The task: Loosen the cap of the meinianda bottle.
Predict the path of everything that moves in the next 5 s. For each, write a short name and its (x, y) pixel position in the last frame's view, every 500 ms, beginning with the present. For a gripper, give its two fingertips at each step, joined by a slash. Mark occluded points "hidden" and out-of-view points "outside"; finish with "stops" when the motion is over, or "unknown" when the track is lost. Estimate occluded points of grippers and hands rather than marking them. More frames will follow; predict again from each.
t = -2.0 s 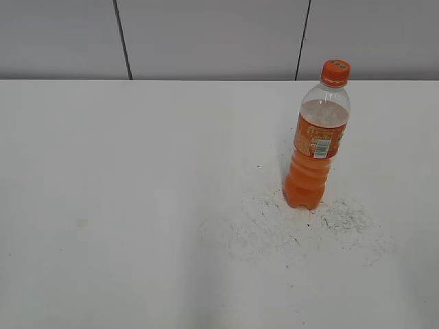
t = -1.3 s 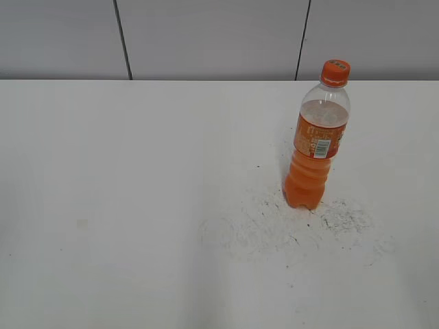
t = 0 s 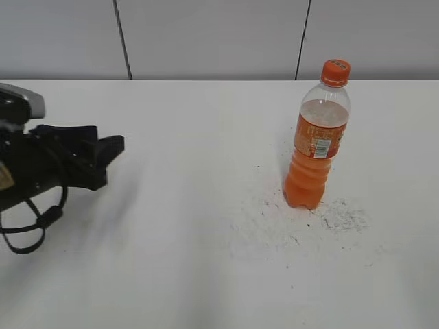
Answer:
robot's left gripper: (102, 133)/(125, 143) (185, 136)/(199, 150) (227, 143)/(233, 159) (236, 147)/(246, 169) (284, 150)/(294, 178) (300, 155)/(311, 183) (309, 162)/(322, 190) (323, 166)/(336, 194) (324, 167)/(335, 190) (326, 168)/(336, 191) (327, 171)/(336, 196)

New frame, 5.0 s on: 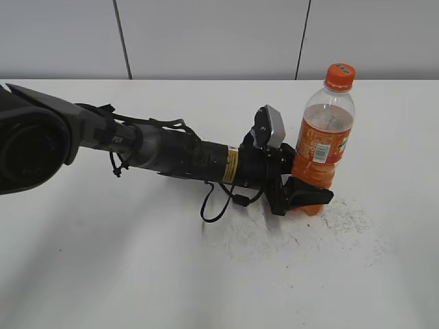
robot's right gripper: outside outside (365, 19)/(400, 30) (324, 46)/(361, 48) (312, 77)/(347, 76) (322, 78)/(341, 78) (325, 83)/(334, 73) (323, 86)/(343, 72) (324, 79)/(342, 78) (326, 86)/(333, 74) (318, 84)/(349, 75)

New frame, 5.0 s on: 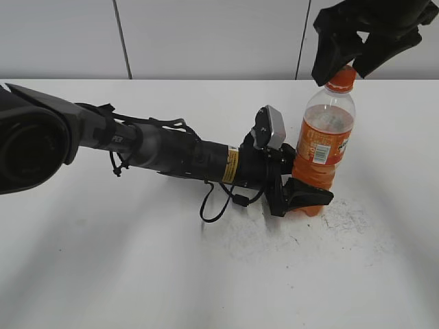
robot's right gripper: (318, 83)/(351, 76) (324, 81)/(340, 77) (324, 86)/(331, 74) (314, 80)/(345, 79) (325, 82)/(337, 75) (324, 86)/(331, 73) (322, 81)/(352, 77) (325, 83)/(337, 75) (324, 86)/(329, 73) (330, 84)/(331, 70) (332, 86)/(329, 70)

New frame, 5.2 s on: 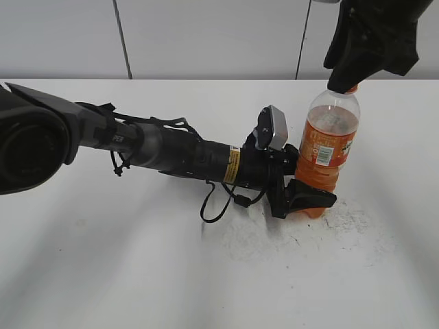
robot's right gripper: (333, 86)/(329, 70) (330, 86)/(325, 69) (325, 75)/(324, 54) (311, 68)/(341, 59) (325, 85)/(357, 82) (333, 87)/(345, 79) (335, 90)/(340, 77) (328, 88)/(354, 79) (325, 84)/(344, 83) (332, 90)/(336, 77) (333, 91)/(333, 76)

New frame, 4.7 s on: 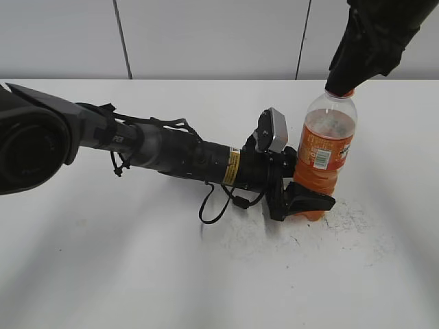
orange bottle cap: (342, 80) (344, 81) (344, 80) (344, 80) (344, 79) (344, 79) (344, 79) (344, 79) (346, 78) (351, 75) (357, 69)
robot's right gripper: (331, 91)/(333, 77) (334, 91)/(334, 76) (333, 91)/(336, 70) (326, 78)/(360, 74) (327, 77)/(346, 77) (335, 82)/(341, 71) (326, 87)/(346, 68) (324, 78)/(349, 76) (335, 81)/(348, 73) (341, 83)/(347, 69) (348, 72)/(354, 58)

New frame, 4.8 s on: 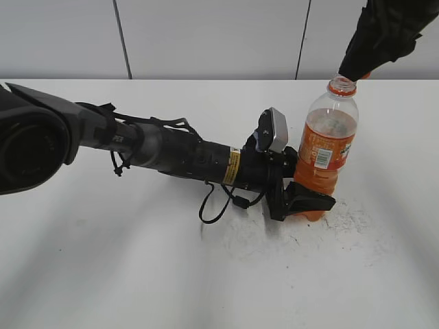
orange bottle cap: (357, 69) hidden hidden (398, 209) (388, 217) stops
robot's left gripper: (330, 178)/(337, 205) (330, 179)/(336, 205) (330, 179)/(336, 205) (330, 179)/(336, 205) (331, 178)/(337, 205) (331, 178)/(337, 205) (323, 181)/(329, 216) (292, 176)/(294, 208) (264, 109)/(273, 132) (165, 87)/(185, 111) (50, 131)/(88, 149)
robot's right gripper: (345, 77)/(349, 62) (393, 45)/(407, 35) (411, 168)/(428, 164) (380, 204)/(398, 204) (374, 217)/(392, 217) (366, 221)/(396, 223) (371, 199)/(404, 202) (375, 191)/(408, 194) (385, 177)/(419, 179) (402, 177)/(437, 180) (417, 193)/outside

